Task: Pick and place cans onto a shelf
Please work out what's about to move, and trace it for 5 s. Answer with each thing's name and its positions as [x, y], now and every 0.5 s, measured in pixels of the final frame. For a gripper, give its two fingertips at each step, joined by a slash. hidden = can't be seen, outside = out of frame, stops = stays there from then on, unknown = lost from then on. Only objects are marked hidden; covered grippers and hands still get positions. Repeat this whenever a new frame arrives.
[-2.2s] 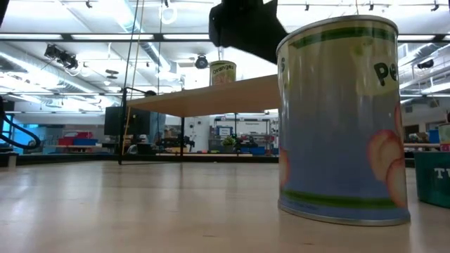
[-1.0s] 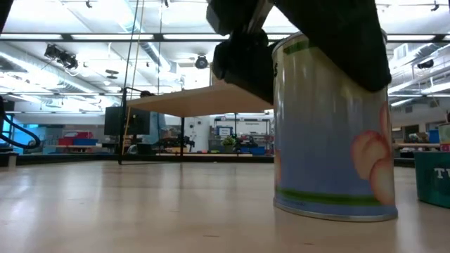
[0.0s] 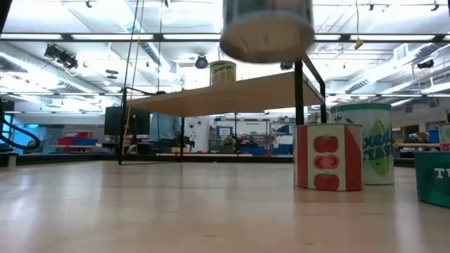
peaches can: [267, 4] [268, 6] [255, 34] [253, 58] [254, 60] [254, 62] [255, 62] [255, 62] [255, 63] stops
robot's left gripper: outside [270, 3]/outside [259, 35]/[257, 19] [260, 57]/[254, 46] [260, 59]/[256, 49] [260, 55]/[260, 45] [258, 42]/[258, 32] [260, 40]/[260, 28] [252, 41]/[248, 40] [243, 47]/[240, 51] [240, 45]/[235, 45]
robot's right gripper: outside outside outside outside/[357, 4] outside/[353, 2] outside/[352, 1] stops

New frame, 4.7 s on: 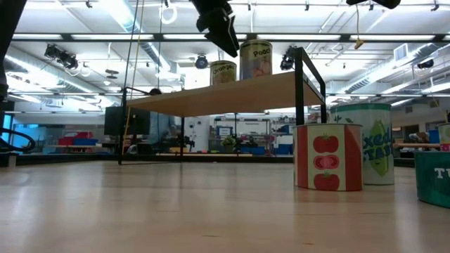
peaches can: [256, 65] [256, 65] [259, 69] [262, 72] [263, 73] [263, 73] [263, 73] [260, 75] [258, 76] [255, 76] [253, 76]
robot's left gripper: [238, 48]/[237, 56] [250, 37]/[251, 31] [252, 49]/[250, 56] [247, 50]/[248, 61] [243, 42]/[248, 42] [229, 39]/[234, 38] [216, 28]/[222, 27] [212, 23]/[217, 22] [212, 25]/[216, 23] [208, 52]/[210, 48] [210, 65]/[210, 65]
robot's right gripper: outside outside outside outside [312, 9]/[315, 20] [289, 47]/[294, 51] [277, 65]/[287, 68] [264, 78]/[279, 80] [259, 71]/[274, 77] [254, 66]/[268, 74] [255, 67]/[268, 74]

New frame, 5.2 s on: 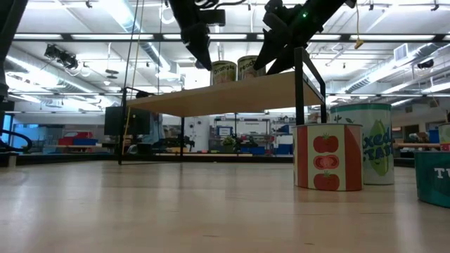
robot's left gripper: [211, 69]/[211, 70] [210, 70]/[209, 74] [211, 69]/[212, 73] [212, 60]/[212, 63] [214, 51]/[212, 47] [210, 31]/[209, 19] [212, 18]/outside [210, 15]/outside [206, 17]/outside [200, 20]/[198, 0] [201, 20]/[198, 1]
robot's right gripper: [255, 67]/[268, 73] [255, 67]/[269, 73] [254, 65]/[268, 72] [255, 68]/[269, 73] [269, 51]/[280, 61] [287, 10]/[291, 35] outside outside outside outside outside

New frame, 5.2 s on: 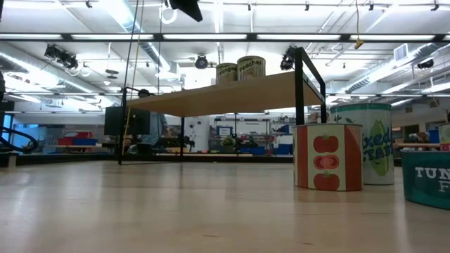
blue and yellow pears can: hidden hidden hidden hidden hidden [403, 19] [351, 30] [305, 43] [293, 58] [294, 63] [297, 68]
robot's left gripper: [201, 21]/[199, 2] [201, 22]/[199, 3] [200, 22]/[200, 3] [201, 20]/outside [216, 6]/outside outside [216, 14]/outside [217, 15]/[218, 0] [193, 12]/outside [184, 4]/outside [184, 4]/outside
robot's right gripper: outside outside outside outside outside [395, 7]/[390, 27] [336, 19]/[338, 32] [298, 37]/[300, 47] [291, 55]/[292, 66] [293, 63]/[293, 73] [299, 68]/[296, 77]

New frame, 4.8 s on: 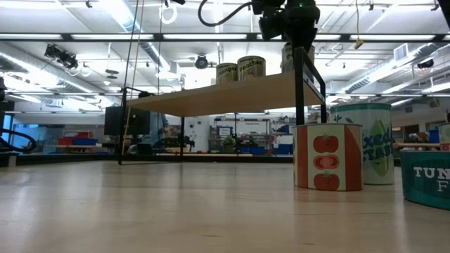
robot's left gripper: [184, 4]/outside [184, 4]/outside [183, 5]/outside [182, 6]/outside [181, 6]/outside [177, 9]/outside [177, 9]/outside [179, 9]/outside [200, 49]/[200, 43] [204, 89]/[208, 88] [209, 93]/[214, 89]
robot's right gripper: [299, 67]/[297, 76] [300, 68]/[295, 78] [296, 67]/[284, 75] [284, 47]/[279, 58] outside/[265, 19] outside outside outside/[444, 46] outside outside/[446, 18] outside/[436, 20]

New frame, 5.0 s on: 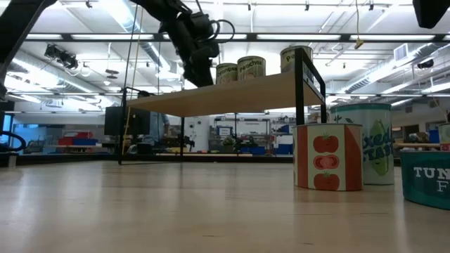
peaches can: [251, 76] [259, 74] [264, 74] stops
oranges can: [228, 81] [233, 79] [238, 78] stops
green tuna can: [443, 179] [443, 179] [443, 179] [443, 179] [443, 179] [443, 179] [442, 179] [407, 177] [360, 173] [349, 172] [345, 172]
red and white tomato can: [328, 157] [328, 157] [328, 157] [328, 157] [328, 157] [328, 157] [328, 157] [323, 157] [305, 156] [300, 156] hidden
carrots can: hidden hidden hidden hidden hidden hidden hidden [449, 122] [416, 123] [376, 124] [304, 126]
robot's left gripper: [209, 93]/[214, 89] [219, 89]/[222, 83] [222, 86]/[226, 81] [218, 56]/[220, 50] [210, 41]/[211, 31] [206, 24]/[202, 8] [205, 3]/outside outside outside outside outside
robot's right gripper: outside/[436, 20] outside/[425, 24] outside/[426, 24] outside outside outside outside outside outside/[403, 92] outside/[420, 98] [334, 85]/[312, 104]

